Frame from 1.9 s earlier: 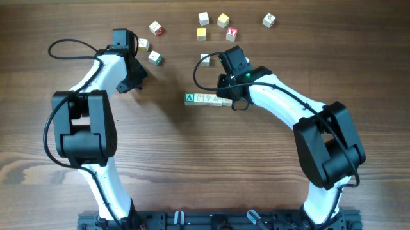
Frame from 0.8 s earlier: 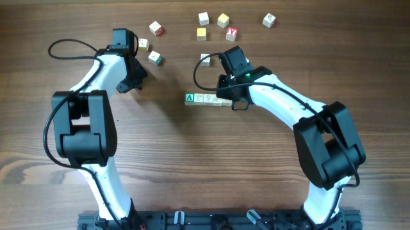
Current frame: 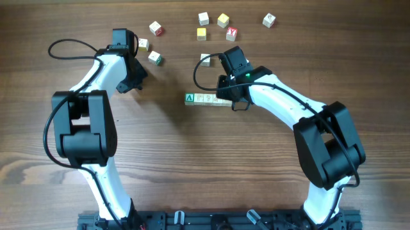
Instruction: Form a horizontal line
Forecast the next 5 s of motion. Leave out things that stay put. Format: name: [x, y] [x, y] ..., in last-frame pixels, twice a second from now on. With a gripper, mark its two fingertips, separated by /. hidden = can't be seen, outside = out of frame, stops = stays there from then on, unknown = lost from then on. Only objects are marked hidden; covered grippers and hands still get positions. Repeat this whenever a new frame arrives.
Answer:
robot's left gripper: [132, 84]/[133, 83] [132, 84]/[133, 83] [132, 84]/[133, 83] [132, 90]/[132, 90] [139, 64]/[139, 64] [122, 94]/[122, 94] [76, 137]/[94, 134] [62, 145]/[108, 136] stops
robot's right gripper: [226, 92]/[226, 92] [230, 90]/[230, 90] [249, 97]/[249, 97] [252, 102]/[252, 102] [279, 78]/[316, 88] [298, 99]/[337, 109] [286, 94]/[325, 104] [269, 89]/[305, 97] [304, 88]/[342, 100] [345, 105]/[381, 119] [371, 135]/[406, 151]

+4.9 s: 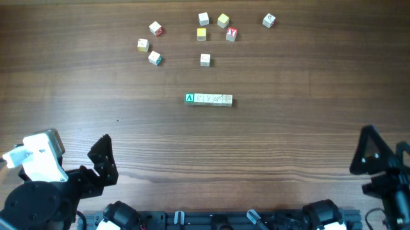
robot's left gripper: [62, 145]/[108, 136] [62, 145]/[108, 136] [62, 145]/[108, 136] [62, 145]/[108, 136] [62, 145]/[108, 136] [62, 145]/[108, 136] [62, 145]/[108, 136] [62, 145]/[108, 136] [62, 145]/[108, 136] [62, 147]/[108, 138] [74, 161]/[112, 149]
robot's right gripper: [366, 126]/[401, 141] [373, 158]/[409, 175] [339, 119]/[385, 118] [311, 123]/[355, 108] [304, 121]/[346, 108] [300, 114]/[335, 110] [298, 117]/[333, 116] stops

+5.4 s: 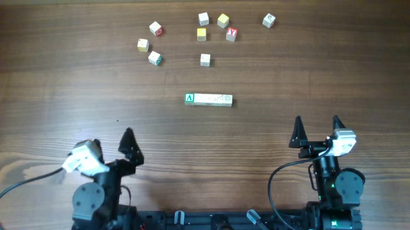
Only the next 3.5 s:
robot's left gripper: [98, 139]/[129, 129] [106, 124]/[137, 118] [110, 123]/[143, 121] stops

